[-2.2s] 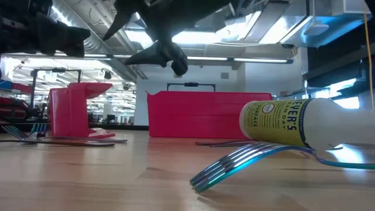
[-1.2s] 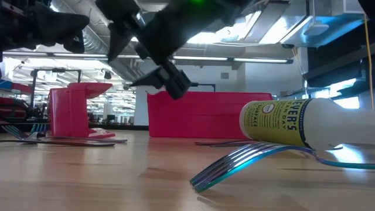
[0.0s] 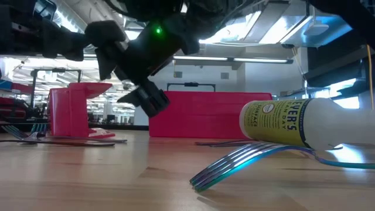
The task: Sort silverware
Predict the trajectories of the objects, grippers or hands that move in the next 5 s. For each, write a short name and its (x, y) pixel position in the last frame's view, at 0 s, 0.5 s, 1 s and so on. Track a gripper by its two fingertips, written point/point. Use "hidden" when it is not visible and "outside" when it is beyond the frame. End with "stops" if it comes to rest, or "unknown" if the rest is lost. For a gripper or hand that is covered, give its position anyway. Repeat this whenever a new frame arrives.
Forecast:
red plastic bin: (76, 111) (71, 111) (71, 111) (69, 111) (70, 111) (69, 86) (93, 64) (123, 54) (154, 46) (146, 25) (152, 25)
left gripper: (94, 38)/(90, 42) (94, 38)/(90, 42) (94, 37)/(90, 41) (93, 34)/(89, 38) (93, 19)/(89, 23) (89, 2)/(85, 4) outside outside outside outside (108, 1)/(104, 7)
right gripper: (101, 80)/(117, 101) (91, 88)/(103, 108) (75, 90)/(86, 108) (72, 92)/(80, 104) (71, 91)/(76, 96) (71, 67)/(74, 70) (84, 39)/(88, 41) (115, 32)/(119, 33) (149, 31)/(154, 29) (151, 9)/(156, 7) (162, 1)/(167, 0)

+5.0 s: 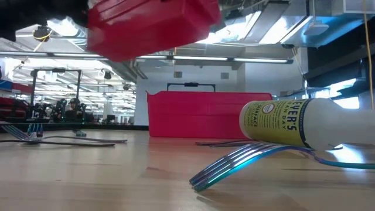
red plastic bin: (152, 25) (154, 40) (141, 55) (150, 54) (153, 36) (165, 40) (161, 60) (160, 77) (169, 84) (176, 91) (176, 91)
right gripper: (162, 1)/(167, 0) (178, 25)/(183, 23) (179, 53)/(184, 51) (203, 42)/(208, 41) (240, 6)/(244, 7) (269, 16)/(273, 17) (278, 53)/(282, 52) (287, 84)/(291, 82) (276, 59)/(281, 61) (257, 21)/(264, 28) outside

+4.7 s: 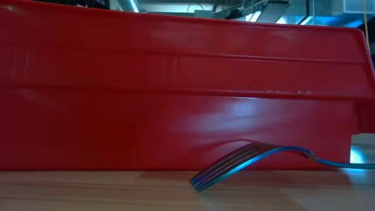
white spray bottle with yellow label: (307, 124) (307, 124) (307, 124) (307, 124) (307, 124) (310, 120) (320, 97) (328, 42) hidden hidden hidden
right gripper: outside outside outside (352, 94)/(334, 97) (363, 131)/(342, 123) (364, 143)/(347, 132) (361, 109)/(349, 104) (354, 49)/(344, 49) (313, 49)/(306, 50) (267, 55)/(260, 57) (244, 69)/(237, 71)

